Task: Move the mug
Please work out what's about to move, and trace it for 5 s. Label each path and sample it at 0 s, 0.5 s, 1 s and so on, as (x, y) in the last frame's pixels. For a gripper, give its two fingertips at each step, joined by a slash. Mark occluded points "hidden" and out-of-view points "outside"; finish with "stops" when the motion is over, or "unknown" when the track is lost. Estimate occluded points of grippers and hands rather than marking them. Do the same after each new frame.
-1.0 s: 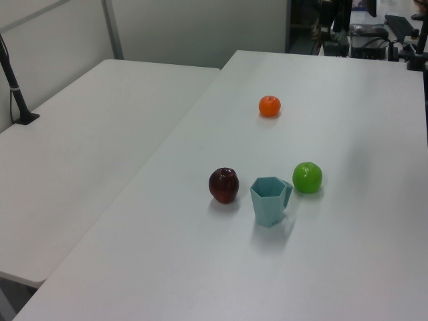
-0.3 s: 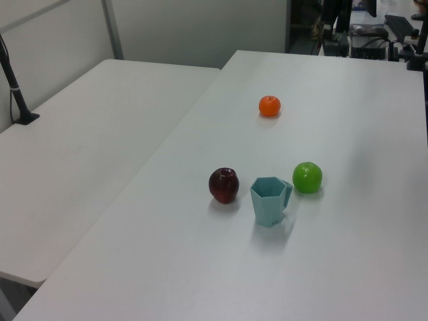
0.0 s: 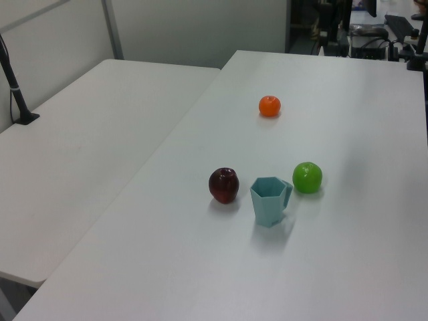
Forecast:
light blue hexagonal mug: (270, 201) (270, 201) (270, 201) (270, 201) (270, 201) (270, 201) (270, 201) (269, 201) (268, 200) (265, 196) (268, 160)
gripper: (331, 40)/(323, 47) (306, 62)/(310, 70) (298, 104)/(311, 115) (294, 150)/(311, 166) (295, 174)/(311, 187) (287, 178)/(299, 189) (284, 182)/(295, 192) (286, 190)/(292, 195) (286, 190)/(292, 195) (284, 187)/(289, 192) (282, 163)/(287, 168)

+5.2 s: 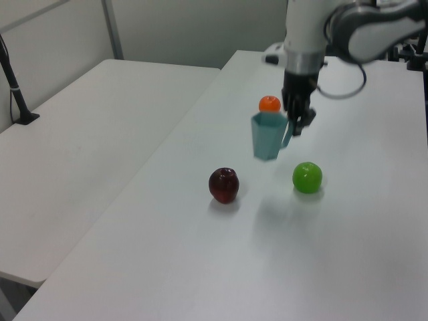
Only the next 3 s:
light blue hexagonal mug: (270, 136) (283, 97) (287, 104) (281, 123) (280, 128) stops
gripper: (291, 134)/(294, 138) (306, 95)/(307, 99) (309, 103)/(310, 107) (304, 122)/(304, 126) (302, 127)/(302, 131) (302, 124)/(302, 133) (301, 99)/(293, 113)

